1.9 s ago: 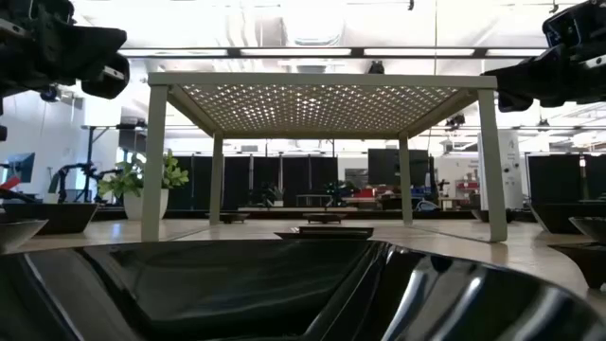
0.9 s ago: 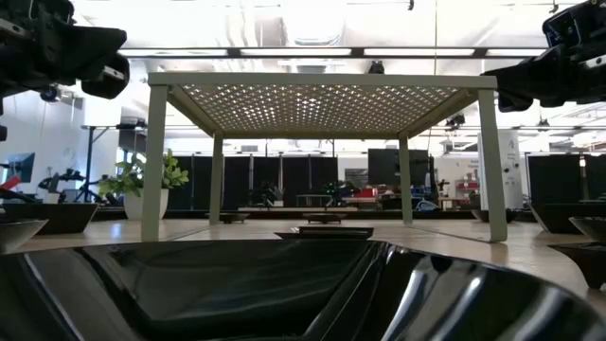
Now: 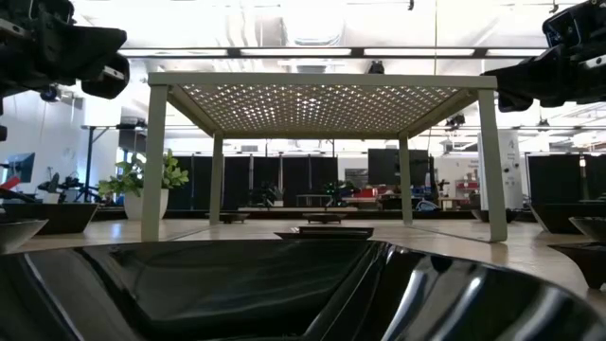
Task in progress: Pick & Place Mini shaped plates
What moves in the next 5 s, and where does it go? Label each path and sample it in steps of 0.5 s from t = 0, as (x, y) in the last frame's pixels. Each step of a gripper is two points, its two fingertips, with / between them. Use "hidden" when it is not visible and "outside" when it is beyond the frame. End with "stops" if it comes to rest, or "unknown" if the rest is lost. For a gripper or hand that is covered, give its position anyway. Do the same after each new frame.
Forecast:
robot's right gripper: (484, 79)/(482, 80) (483, 75)/(482, 75) (486, 35)/(484, 36) (468, 77)/(469, 78) (469, 114)/(470, 115) (483, 155)/(485, 155) (487, 166)/(495, 166) (483, 191)/(493, 189) (482, 206)/(491, 204) (474, 212)/(482, 210) (474, 213)/(482, 211)

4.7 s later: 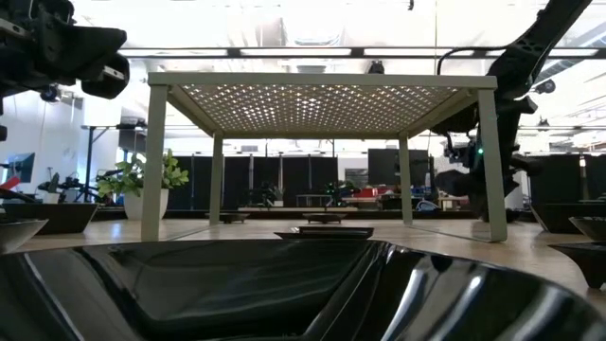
small round black bowl: (496, 215) (496, 215) (496, 215) (497, 215) (499, 215) (493, 197) (476, 166) (452, 129) (428, 93) (406, 81) (400, 81)
robot's right gripper: (477, 218)/(485, 216) (470, 204)/(477, 202) (479, 211)/(486, 209) (483, 219)/(489, 216) (486, 215)/(486, 215) (477, 195)/(477, 195) (464, 151)/(464, 151) (440, 111)/(440, 111) (422, 78)/(422, 78) (414, 72)/(414, 72) (412, 72)/(412, 72)

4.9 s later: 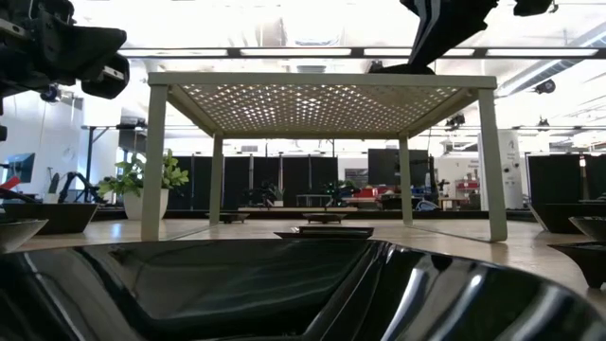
small round black bowl: (401, 81) (399, 85) (399, 85) (397, 89) stops
robot's left gripper: (121, 44)/(121, 44) (121, 44)/(121, 44) (121, 44)/(121, 44) (121, 44)/(121, 44) (121, 44)/(121, 44) (121, 44)/(121, 44) (121, 44)/(121, 44) (145, 38)/(145, 38) (154, 71)/(154, 71) (123, 112)/(123, 112) (110, 136)/(111, 136)
robot's right gripper: (413, 71)/(413, 71) (413, 74)/(413, 74) (413, 75)/(413, 75) (413, 75)/(413, 75) (417, 75)/(409, 74) (395, 12)/(388, 16) outside outside stops

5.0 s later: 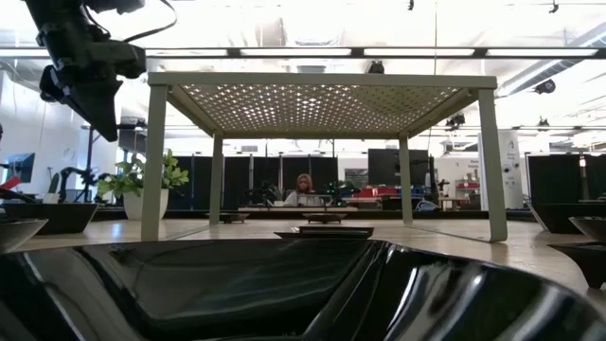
deep angular black dish: (51, 218) (51, 218) (51, 218) (51, 218) (56, 215) (60, 212) (61, 211) (72, 196) (105, 156) (154, 110) (223, 79)
robot's left gripper: (110, 136)/(111, 136) (104, 149)/(111, 147) (90, 178)/(100, 179) (92, 187)/(105, 187) (92, 202)/(107, 201) (85, 214)/(99, 212) (91, 213)/(92, 213) (75, 190)/(75, 190) (103, 149)/(103, 149) (157, 89)/(157, 89) (221, 65)/(221, 65)

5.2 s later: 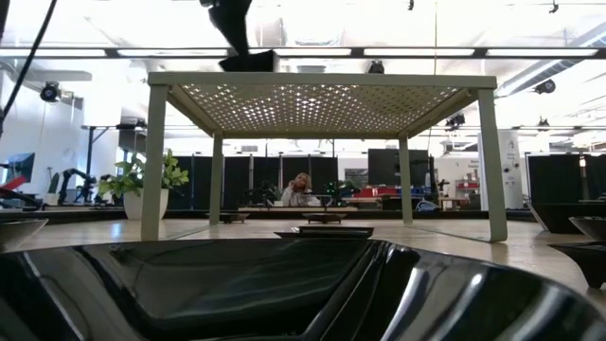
deep angular black dish: (249, 73) (290, 82) (298, 84) (300, 84) (302, 90) stops
robot's left gripper: (245, 59)/(245, 59) (278, 71)/(278, 71) (286, 73)/(286, 73) (287, 73)/(287, 73) (293, 71)/(293, 71) (297, 70)/(296, 70) (307, 36)/(307, 35) outside outside (168, 49)/(172, 49) (174, 107)/(177, 108)

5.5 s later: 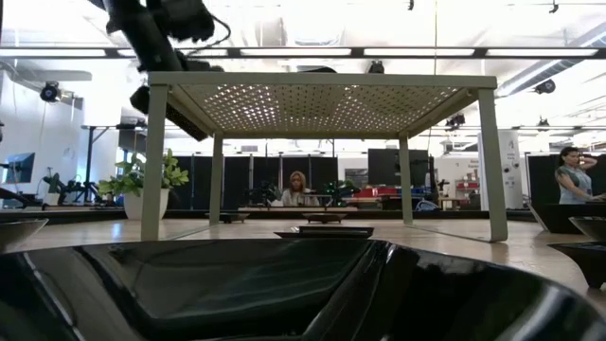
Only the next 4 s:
small shallow black plate: (227, 218) (227, 218) (227, 218) (227, 218) (228, 217) (226, 215) (228, 212) (223, 192) (218, 173)
robot's left gripper: (199, 137)/(202, 136) (193, 171)/(197, 170) (202, 193)/(206, 192) (208, 208)/(212, 207) (208, 211)/(212, 210) (207, 215)/(210, 214) (211, 213)/(211, 213) (211, 204)/(211, 204) (203, 167)/(203, 167)

